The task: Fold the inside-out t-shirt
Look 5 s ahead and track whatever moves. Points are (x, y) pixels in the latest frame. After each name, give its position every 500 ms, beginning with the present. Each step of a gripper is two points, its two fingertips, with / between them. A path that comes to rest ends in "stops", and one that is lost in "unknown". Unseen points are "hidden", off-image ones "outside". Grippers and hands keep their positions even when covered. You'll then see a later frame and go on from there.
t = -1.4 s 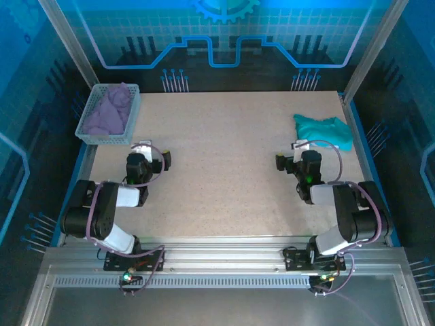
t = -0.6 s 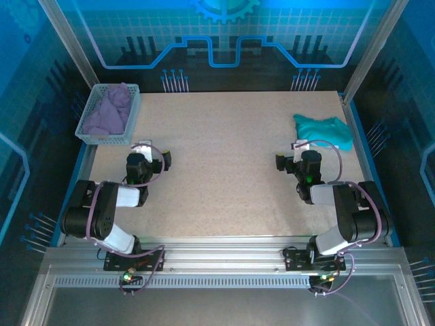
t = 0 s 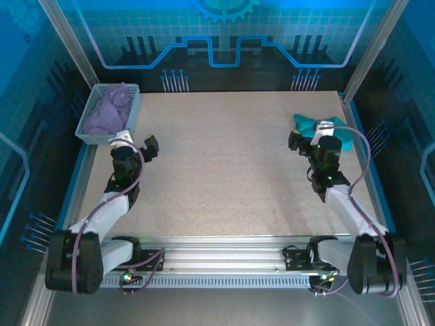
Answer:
purple t-shirt: (109, 113) (109, 113) (109, 113) (109, 113) (109, 113) (110, 98) (120, 83) (166, 93) (201, 118) (208, 137) (214, 156)
robot's left gripper: (125, 144)/(149, 137) (106, 132)/(122, 115) (103, 124)/(120, 109) (104, 120)/(121, 107) (103, 123)/(118, 112) (110, 113)/(111, 113) (84, 28)/(85, 28) (150, 43)/(150, 43) (204, 88)/(205, 88) (200, 81)/(205, 78) (177, 149)/(195, 143)
robot's right gripper: (296, 132)/(321, 135) (252, 142)/(276, 135) (243, 141)/(267, 134) (244, 143)/(267, 136) (247, 151)/(270, 144) (248, 152)/(271, 145) (257, 145)/(283, 138) (252, 142)/(274, 131) (251, 162)/(268, 151) (261, 166)/(278, 158) (253, 183)/(270, 178)

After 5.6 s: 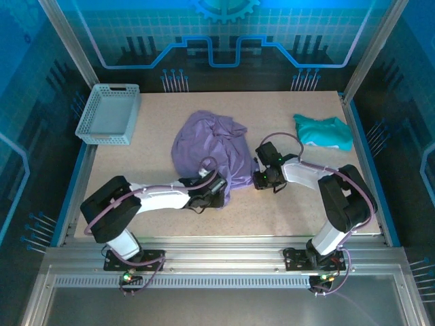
purple t-shirt: (214, 156) (230, 135) (233, 154) (226, 127) (242, 119) (257, 119) (235, 136) (212, 153) (208, 156) (209, 155) (213, 152)
robot's left gripper: (210, 199)/(219, 200) (181, 125)/(181, 125) (144, 95)/(144, 95) (123, 80)/(123, 80) (174, 66)/(174, 66) (188, 11)/(188, 11) (129, 93)/(137, 85) (133, 157)/(149, 143) (144, 206)/(162, 193) (149, 208)/(155, 204) (158, 154)/(158, 154)
robot's right gripper: (258, 184)/(264, 182) (284, 110)/(285, 110) (301, 92)/(301, 92) (312, 81)/(312, 81) (317, 78)/(317, 78) (340, 50)/(340, 50) (204, 134)/(204, 134) (211, 173)/(224, 166) (260, 176)/(275, 176) (264, 178)/(265, 178) (275, 139)/(275, 139)

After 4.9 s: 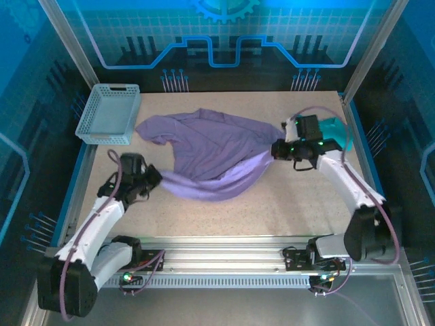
purple t-shirt: (211, 151) (219, 157) (220, 161) (220, 161) (220, 161) (219, 160) (219, 160) (219, 153) (219, 129) (223, 126) (213, 73)
robot's left gripper: (159, 177)/(159, 177) (161, 159)/(161, 159) (163, 165)/(163, 165) (163, 165)/(163, 165) (166, 165)/(166, 165) (161, 171)/(174, 164) (174, 206)/(187, 201) (181, 184)/(181, 184) (107, 97)/(107, 97) (131, 75)/(131, 75) (80, 9)/(81, 9)
robot's right gripper: (272, 151)/(272, 151) (273, 173)/(281, 172) (237, 193)/(244, 186) (238, 192)/(241, 189) (241, 171)/(241, 171) (246, 152)/(246, 152) (245, 153)/(246, 153) (255, 140)/(255, 140) (337, 92)/(337, 92) (314, 75)/(314, 75) (352, 7)/(352, 7)

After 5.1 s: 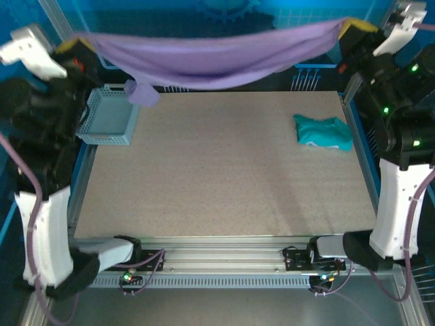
purple t-shirt: (211, 59) (214, 96) (216, 133) (217, 148) (217, 148) (215, 148) (215, 148) (220, 152) (222, 153) stops
robot's left gripper: (83, 36)/(83, 36) (172, 190)/(173, 190) (189, 177)/(206, 182) (240, 186)/(251, 195) (242, 177)/(242, 177) (235, 151)/(235, 151) (229, 154)/(230, 154) (242, 153)/(242, 153) (247, 142)/(247, 142) (251, 142)/(251, 142) (247, 140)/(248, 140)
robot's right gripper: (347, 23)/(347, 23) (290, 150)/(290, 150) (284, 140)/(284, 140) (283, 137)/(283, 137) (289, 141)/(300, 142) (235, 198)/(240, 189) (234, 180)/(239, 175) (230, 174)/(237, 167) (221, 166)/(233, 156) (219, 165)/(232, 153) (218, 159)/(232, 145)

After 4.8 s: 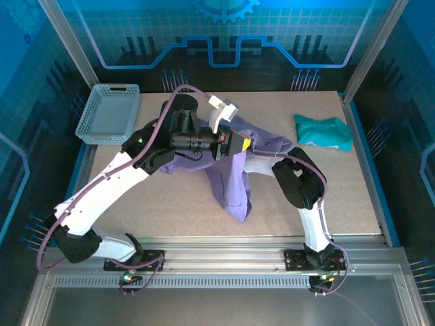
purple t-shirt: (226, 152) (223, 152) (219, 152) (214, 152) (208, 151) (205, 148) (205, 143) (210, 154) (212, 160) stops
robot's left gripper: (250, 142)/(250, 142) (240, 134)/(240, 134) (216, 111)/(217, 111) (161, 103)/(161, 103) (147, 95)/(147, 95) (151, 107)/(152, 106) (144, 132)/(144, 132) (163, 148)/(177, 141) (196, 141)/(208, 143) (208, 136)/(218, 138) (218, 130)/(219, 130)
robot's right gripper: (219, 161)/(232, 148) (218, 159)/(231, 147) (226, 158)/(226, 158) (231, 163)/(231, 163) (225, 165)/(225, 165) (216, 153)/(216, 153) (219, 124)/(219, 124) (213, 142)/(214, 142) (216, 148)/(216, 148) (218, 149)/(218, 149) (222, 152)/(222, 152)

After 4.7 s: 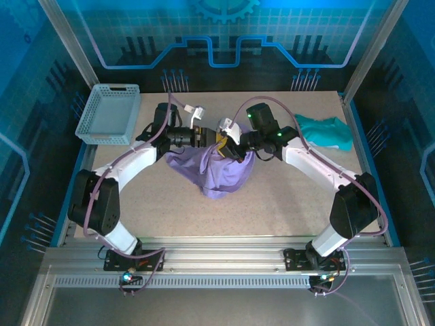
purple t-shirt: (213, 162) (214, 158) (215, 155) (218, 149) (223, 143) (227, 147) (229, 166) (230, 168) (224, 165) (211, 157) (212, 162)
robot's left gripper: (215, 136)/(221, 137) (209, 119)/(209, 119) (164, 113)/(164, 113) (164, 137)/(181, 129) (216, 148)/(218, 147) (181, 130)/(182, 130) (183, 158)/(198, 155) (217, 154)/(234, 161) (220, 136)/(220, 136) (172, 107)/(172, 107) (166, 149)/(181, 142)
robot's right gripper: (218, 149)/(218, 149) (226, 152)/(226, 152) (233, 130)/(233, 129) (234, 126)/(234, 125) (237, 125)/(238, 125) (248, 114)/(248, 114) (238, 173)/(238, 173) (245, 184)/(245, 183) (248, 166)/(248, 166) (248, 170)/(248, 170) (245, 177)/(245, 176)

